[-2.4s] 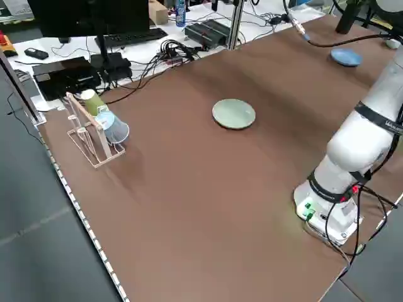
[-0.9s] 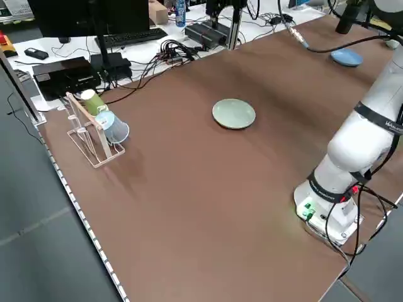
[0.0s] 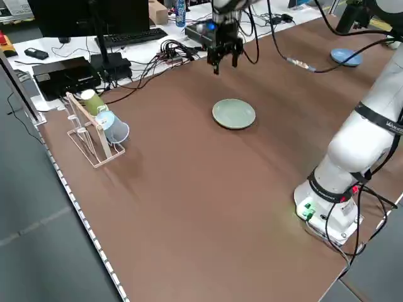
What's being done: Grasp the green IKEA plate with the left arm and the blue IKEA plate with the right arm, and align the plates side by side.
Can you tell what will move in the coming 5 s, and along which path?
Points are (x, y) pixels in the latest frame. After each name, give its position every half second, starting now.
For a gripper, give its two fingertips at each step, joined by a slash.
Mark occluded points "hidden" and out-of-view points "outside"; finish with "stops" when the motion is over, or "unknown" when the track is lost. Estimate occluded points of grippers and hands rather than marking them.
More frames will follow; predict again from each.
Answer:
green plate: (234, 114) (234, 114) (234, 114) (234, 114) (234, 114) (235, 114) (236, 113) (237, 113) (238, 112) (240, 110) (241, 109)
blue plate: (346, 57) (346, 57) (346, 57) (343, 59) (338, 62) (332, 65) (326, 69) (320, 72) (314, 76) (307, 79) (300, 82)
robot's left gripper: (234, 66)/(217, 73) (235, 90)/(219, 97) (232, 101)/(218, 109) (233, 111)/(219, 119) (231, 115)/(218, 124) (231, 116)/(218, 124) (230, 115)/(217, 123) (232, 113)/(219, 121) (233, 113)/(221, 121) (236, 114)/(225, 122) (238, 111)/(228, 120)
robot's right gripper: (359, 28)/(354, 28) (359, 41)/(356, 42) (354, 52)/(351, 52) (347, 57)/(345, 57) (342, 59)/(341, 59) (337, 61)/(336, 60) (330, 63)/(329, 62) (323, 66)/(322, 65) (316, 71)/(315, 70) (308, 76)/(306, 75) (303, 78)/(301, 77)

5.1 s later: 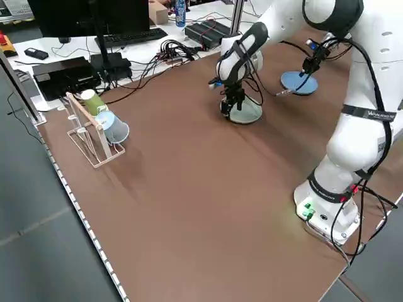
green plate: (241, 109) (247, 104) (253, 99) (255, 96) (254, 95) (252, 95) stops
blue plate: (299, 82) (293, 83) (287, 84) (283, 85) stops
robot's left gripper: (238, 110)/(228, 119) (242, 104)/(233, 113) (249, 99)/(239, 108) stops
robot's right gripper: (302, 78)/(300, 77) (298, 79)/(296, 78) (294, 80)/(292, 78) (290, 82)/(288, 81) (290, 82)/(285, 78) (291, 82)/(285, 77) (290, 81)/(285, 77) (290, 80)/(284, 75) (290, 72)/(285, 67) (290, 64)/(286, 61) (296, 53)/(294, 49)

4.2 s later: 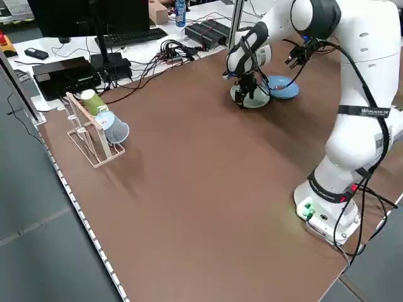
robot's left gripper: (250, 98)/(241, 107) (251, 99)/(242, 108) (250, 95)/(240, 104) (246, 76)/(235, 85) (237, 49)/(225, 57) (230, 43)/(217, 51) (226, 40)/(212, 48) (232, 8)/(214, 15) outside/(217, 6) (233, 5)/(215, 11) (232, 5)/(214, 11)
robot's right gripper: (290, 68)/(285, 64) (291, 60)/(288, 57) (300, 48)/(298, 44) (321, 30)/(322, 27) (347, 10)/(345, 11) outside outside outside outside outside outside

